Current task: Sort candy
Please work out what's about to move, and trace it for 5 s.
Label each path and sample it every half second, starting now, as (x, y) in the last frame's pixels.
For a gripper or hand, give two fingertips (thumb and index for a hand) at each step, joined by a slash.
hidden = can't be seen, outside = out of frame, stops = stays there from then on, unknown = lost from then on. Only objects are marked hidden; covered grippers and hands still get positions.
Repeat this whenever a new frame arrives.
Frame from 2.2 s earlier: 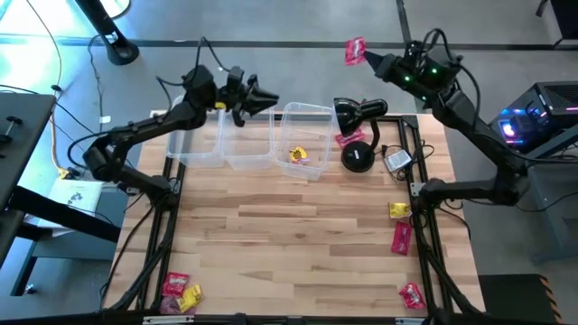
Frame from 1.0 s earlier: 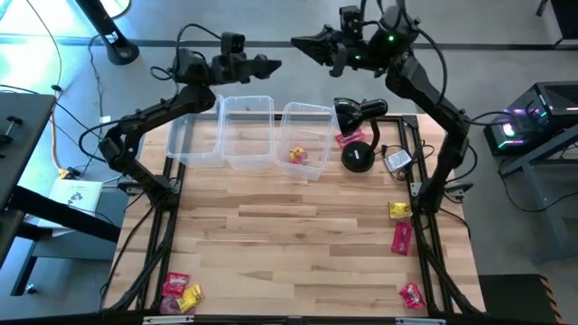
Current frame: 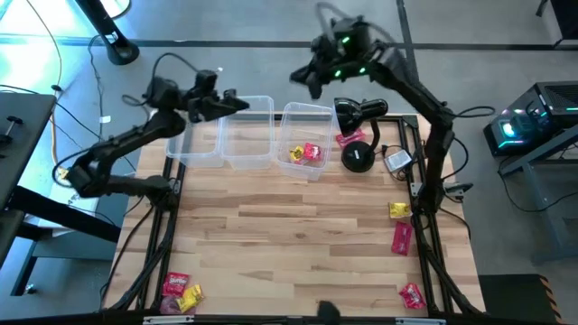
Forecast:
red candy packet: (312, 152) (312, 152) (312, 152) (312, 153) (312, 152) (313, 152) (313, 151) (311, 150) (308, 145) (294, 132) (270, 140)
robot's left gripper: (248, 106)/(236, 110) (238, 105)/(225, 110) (239, 106)/(227, 111) (239, 109)/(226, 115) (239, 110)/(226, 116) (239, 110)/(226, 116) (239, 110)/(226, 116) (239, 110)/(226, 116) (239, 109)/(226, 115) (229, 91)/(217, 99) (217, 75)/(204, 87)
robot's right gripper: (289, 81)/(291, 77) (295, 129)/(298, 117) (305, 142)/(308, 131) (311, 155)/(314, 145) (313, 154)/(313, 151) (314, 149)/(314, 149) (307, 149)/(309, 143) (306, 156)/(311, 145) (313, 147)/(313, 147) (295, 127)/(295, 127) (251, 117)/(251, 117)

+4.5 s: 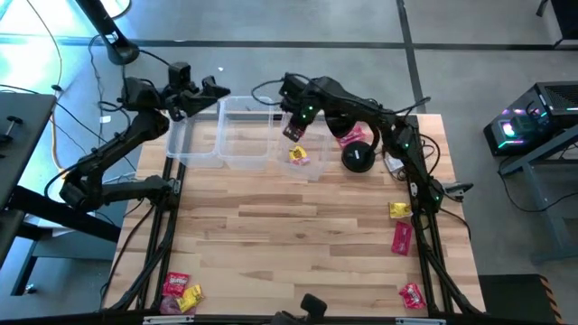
red candy packet: (294, 132) (270, 140) (255, 140) (255, 135) stops
operator's hand: outside outside outside (332, 309)/(354, 298) (366, 302)/(389, 289) outside outside outside outside outside outside
robot's left gripper: (229, 91)/(217, 99) (217, 75)/(204, 87) (217, 76)/(204, 88) (225, 77)/(215, 87) (232, 80)/(224, 88) (238, 85)/(229, 93) (239, 86)/(231, 94) stops
robot's right gripper: (295, 127)/(295, 127) (251, 117)/(251, 117) (246, 114)/(253, 106) (306, 63)/(319, 58) (355, 89)/(368, 88) (354, 135)/(366, 133) (347, 136)/(359, 134) (352, 139)/(352, 139) (354, 127)/(354, 127) (354, 125)/(359, 125) (351, 131)/(362, 133)

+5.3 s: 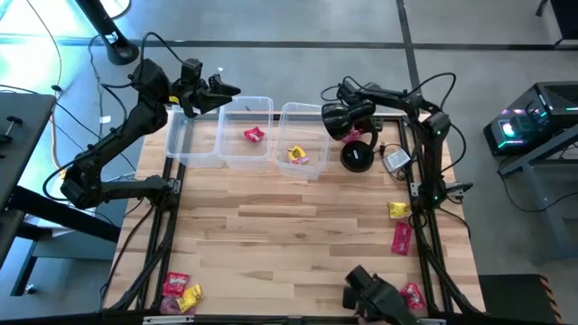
pink candy packet: (353, 133) (357, 130) (348, 77) (320, 71) (288, 78) (267, 83) (264, 87) (263, 83) (232, 98) (210, 118) (211, 131)
robot's left gripper: (240, 92)/(232, 99) (240, 92)/(232, 99) (227, 70)/(214, 78) (248, 77)/(243, 84) (265, 88)/(261, 99) (272, 95)/(266, 108) (274, 96)/(271, 107) (271, 98)/(271, 98) (227, 90)/(227, 90) (205, 125)/(206, 125) (204, 120)/(211, 120)
robot's right gripper: (351, 135)/(361, 137) (361, 126)/(362, 126) (355, 78)/(355, 78) (300, 48)/(300, 48) (270, 75)/(270, 75) (267, 80)/(267, 79) (263, 87)/(263, 87) (264, 86)/(267, 81) (287, 58)/(294, 49) (288, 59)/(295, 51) (292, 62)/(299, 53)

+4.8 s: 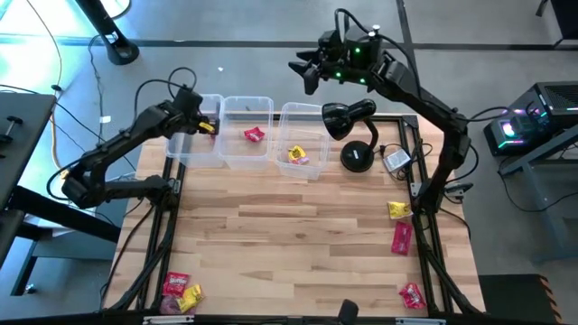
robot's left gripper: (200, 124)/(206, 124) (225, 118)/(229, 118) (223, 205)/(224, 213) (210, 256)/(206, 265) (199, 293)/(199, 304) (189, 291)/(193, 301) (190, 294)/(194, 303) (196, 289)/(201, 298) (196, 294)/(202, 302) (206, 291)/(206, 291) (236, 215)/(236, 215)
robot's right gripper: (290, 63)/(297, 55) (292, 63)/(298, 53) (278, 89)/(280, 81) (265, 145)/(266, 132) (275, 178)/(275, 163) (278, 175)/(278, 161) (278, 159)/(279, 145) (279, 148)/(280, 135) (281, 151)/(283, 138) (282, 151)/(283, 138) (295, 139)/(294, 125)

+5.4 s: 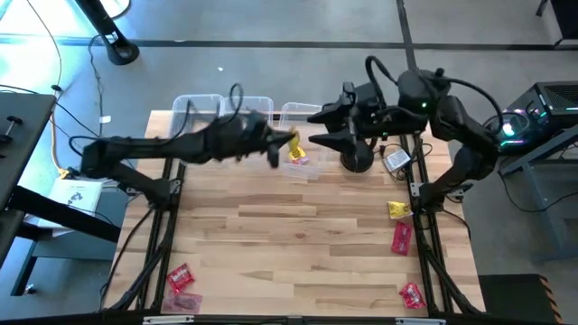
yellow candy packet: (294, 140) (301, 149) (308, 157) stops
red candy packet: (180, 277) (180, 277) (180, 277) (180, 277) (180, 277) hidden hidden hidden (232, 168) (248, 144) (256, 144)
robot's left gripper: (294, 135)/(294, 135) (301, 133)/(304, 137) (260, 171)/(262, 182) (201, 256)/(200, 270) (184, 274)/(182, 290) (187, 272)/(183, 287) (189, 270)/(185, 283) (187, 274)/(187, 275) (230, 191)/(231, 191) (248, 125)/(249, 126) (249, 129)/(253, 137)
robot's right gripper: (310, 137)/(308, 120) (310, 146)/(309, 129) (312, 155)/(311, 138) (314, 151)/(315, 134) (314, 152)/(315, 136) (311, 157)/(313, 141) (301, 166)/(303, 151) (301, 167)/(303, 152) (301, 167)/(303, 152) (297, 164)/(300, 150) (298, 176)/(300, 161)

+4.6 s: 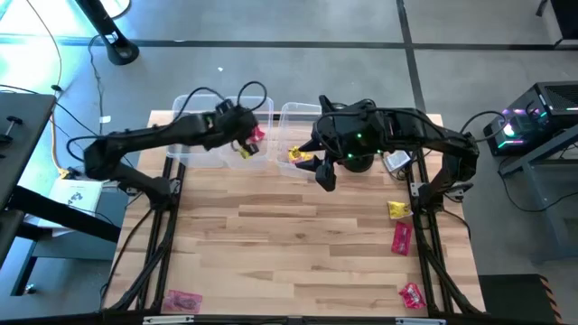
pink candy packet: (183, 302) (183, 302) (183, 302) hidden hidden hidden hidden (205, 143) hidden hidden (202, 141)
robot's left gripper: (249, 123)/(250, 126) (245, 128)/(250, 138) (208, 210)/(210, 222) (189, 295)/(184, 310) (189, 298)/(186, 312) (189, 295)/(188, 303) (209, 249)/(210, 249) (205, 140)/(205, 140) (202, 125)/(203, 125) (203, 117)/(210, 122) (244, 106)/(245, 114)
robot's right gripper: (297, 166)/(300, 152) (298, 176)/(300, 161) (303, 178)/(305, 163) (305, 186)/(307, 172) (303, 183)/(305, 169) (302, 179)/(305, 165) (302, 179)/(304, 165) (300, 178)/(303, 164) (292, 174)/(296, 160) (304, 171)/(308, 157) (331, 174)/(339, 164)

